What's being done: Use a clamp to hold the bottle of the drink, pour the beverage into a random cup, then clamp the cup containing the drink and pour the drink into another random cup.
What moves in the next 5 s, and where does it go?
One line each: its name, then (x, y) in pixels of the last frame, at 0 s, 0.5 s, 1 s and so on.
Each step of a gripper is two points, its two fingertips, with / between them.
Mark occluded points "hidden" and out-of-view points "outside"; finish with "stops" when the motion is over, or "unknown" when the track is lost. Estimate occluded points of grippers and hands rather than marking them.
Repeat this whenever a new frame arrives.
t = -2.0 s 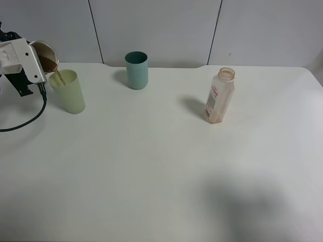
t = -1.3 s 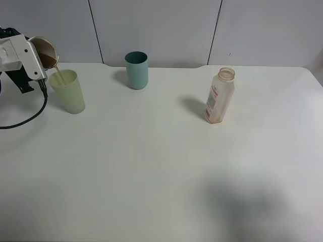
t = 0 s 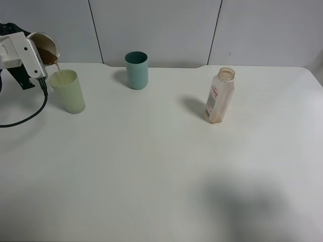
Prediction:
white cup with blue sleeve: (37, 51) (37, 51) (37, 50) (37, 49) (37, 49) (36, 48) (36, 46) (35, 43) (35, 43) (34, 41) (34, 39)
black robot gripper: (40, 67)/(31, 33) (39, 67)/(34, 34) (37, 68)/(37, 34) (36, 67)/(37, 33) (35, 66)/(37, 32) (34, 65)/(37, 31) (33, 63)/(38, 28) (31, 60)/(38, 24) (30, 59)/(38, 22) (29, 57)/(37, 20) (29, 55)/(36, 18)

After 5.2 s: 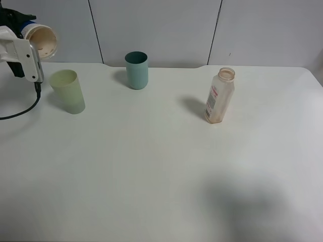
white cup with blue sleeve: (33, 38) (29, 35) (5, 26) hidden hidden hidden (4, 100) (18, 102) (28, 109) (31, 114) (36, 117)
black robot gripper: (29, 54)/(36, 17) (36, 51)/(26, 14) (25, 37)/(4, 21) outside (8, 55)/(0, 43) (12, 74)/(1, 62) (24, 100)/(5, 88) (41, 105)/(21, 93) (51, 113)/(31, 99) (54, 118)/(36, 104) (58, 121)/(40, 106)

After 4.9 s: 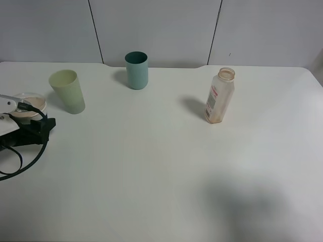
white cup with blue sleeve: (33, 116) (45, 118) (73, 120) (89, 105) (96, 106) (103, 107) (110, 107) (114, 104) (115, 104) (114, 105) (112, 105)
black robot gripper: (56, 120)/(37, 105) (67, 124)/(50, 108) (93, 127)/(77, 110) (109, 111)/(93, 95) (115, 112)/(99, 97) (121, 113)/(106, 98) (127, 113)/(113, 99) (131, 110)/(117, 97) (133, 110)/(118, 97) (133, 110)/(116, 95) (134, 105)/(113, 90)

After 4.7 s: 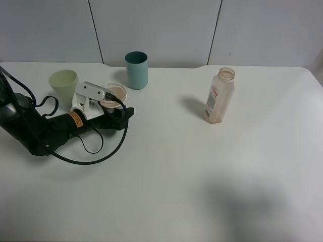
black robot gripper: (134, 109)/(115, 93) (134, 101)/(112, 87) (128, 91)/(102, 83) (117, 68)/(90, 67) (94, 33)/(68, 35) (59, 6)/(37, 6) outside outside outside outside outside

